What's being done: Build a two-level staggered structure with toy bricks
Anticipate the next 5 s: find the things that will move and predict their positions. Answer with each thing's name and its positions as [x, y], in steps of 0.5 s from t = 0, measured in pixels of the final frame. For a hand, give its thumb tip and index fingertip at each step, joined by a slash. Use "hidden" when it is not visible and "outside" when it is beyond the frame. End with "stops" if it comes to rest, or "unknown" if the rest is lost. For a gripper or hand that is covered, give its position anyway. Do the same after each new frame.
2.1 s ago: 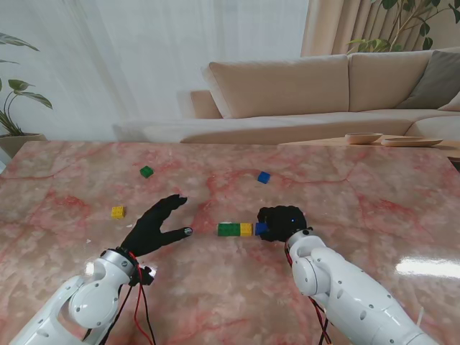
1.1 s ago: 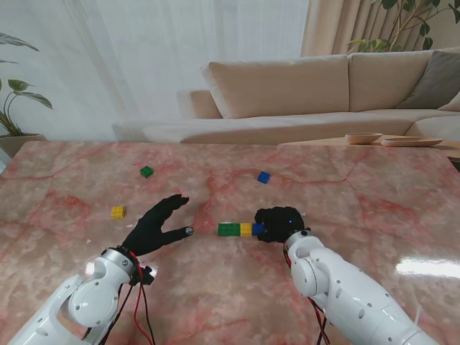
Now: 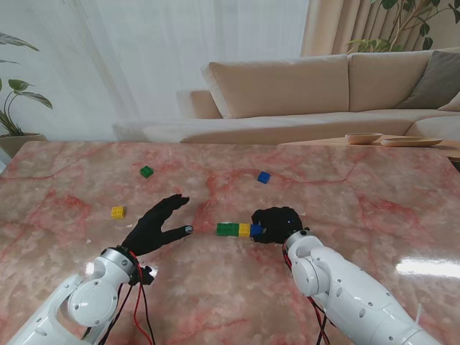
blue brick: [264, 177] [264, 177] [264, 177] [264, 177] [264, 177] [264, 177] [264, 177] [263, 179] [264, 182] [265, 184] [266, 186]
left robot hand: [190, 229]/[188, 199] [190, 229]/[188, 198] [193, 227]/[191, 197] [192, 226]/[189, 196] [188, 226]/[184, 197] [184, 228]/[179, 200] stops
right robot hand: [255, 238]/[255, 221] [251, 234]/[256, 203] [256, 207]/[262, 177] [260, 198]/[267, 168] [258, 189]/[265, 162] [255, 186]/[262, 159] [254, 190]/[262, 163] [255, 195]/[259, 170] [257, 197]/[260, 174] [260, 195]/[264, 173] [263, 194]/[267, 174]

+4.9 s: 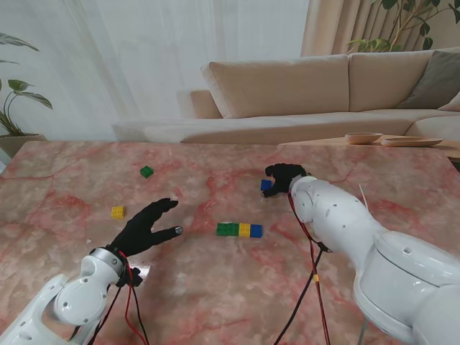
blue brick: [266, 185] [266, 188] [265, 191] [265, 194] [266, 194] [268, 194] [264, 207] [254, 218] [250, 224] stops
right robot hand: [263, 194]/[267, 173] [264, 196]/[266, 178] [265, 198]/[264, 183] [265, 200]/[263, 186] [266, 200]/[264, 185] [269, 201]/[268, 185] [263, 215]/[265, 198] [253, 226]/[255, 209] [249, 231]/[251, 214] stops

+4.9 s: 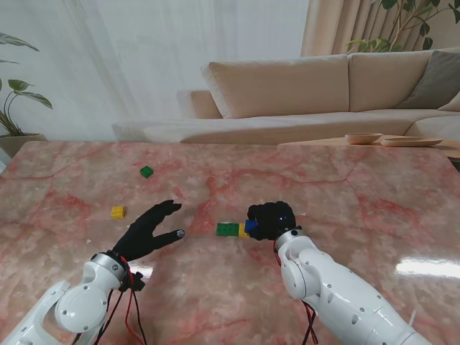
right robot hand: [249, 234]/[251, 217] [249, 234]/[251, 217] [250, 234]/[252, 217] [248, 233]/[251, 213] [248, 221]/[250, 205] [249, 221]/[249, 215] [249, 225]/[249, 219] stops

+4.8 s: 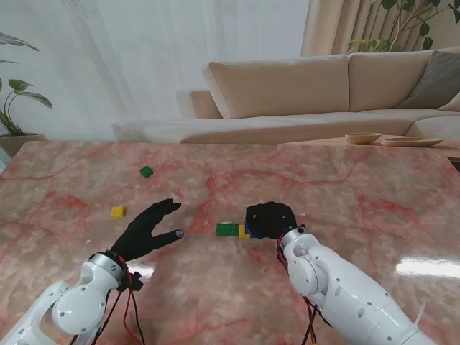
left robot hand: [182, 233]/[180, 205] [181, 233]/[179, 204] [180, 233]/[178, 204] [180, 232]/[177, 204] [178, 231]/[176, 202] [175, 227]/[173, 199] [166, 226]/[164, 199] [155, 222]/[153, 198] [154, 204]/[149, 186] [157, 180]/[149, 170] [161, 172]/[152, 164]
right robot hand: [249, 226]/[249, 219] [248, 225]/[247, 218] [248, 224]/[247, 217] [245, 227]/[246, 208] [247, 234]/[249, 205] [249, 236]/[250, 210] [248, 235]/[249, 214] stops

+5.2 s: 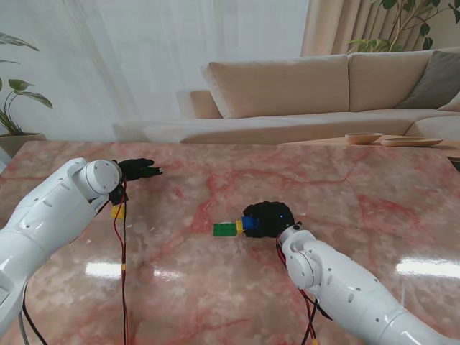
small green brick: [147, 172] [147, 172] hidden hidden hidden hidden [161, 193] stops
left robot hand: [162, 171]/[153, 162] [165, 170]/[157, 162] [168, 175]/[160, 167] [168, 176]/[160, 171] [177, 178]/[170, 173] [178, 186]/[172, 178] [180, 195]/[175, 183] [168, 196]/[160, 180] [164, 199]/[156, 182] [166, 202]/[161, 187] [164, 203]/[163, 187]

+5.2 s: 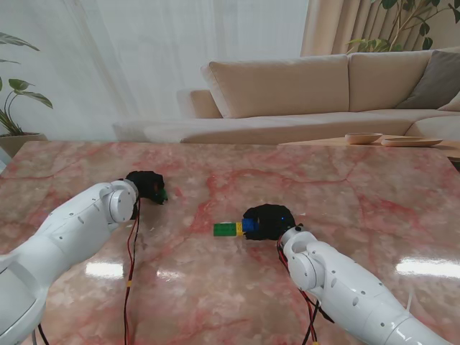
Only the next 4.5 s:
small green brick: [162, 195] [162, 196] [166, 198] [184, 198] [212, 203] [232, 214] [234, 221] stops
left robot hand: [162, 203]/[162, 187] [161, 204]/[162, 188] [166, 205]/[166, 190] [183, 206]/[183, 191] [212, 211]/[211, 196] [232, 222]/[231, 206] [233, 229]/[234, 214] [232, 231]/[232, 216] [234, 230]/[234, 215] [236, 231]/[235, 216]

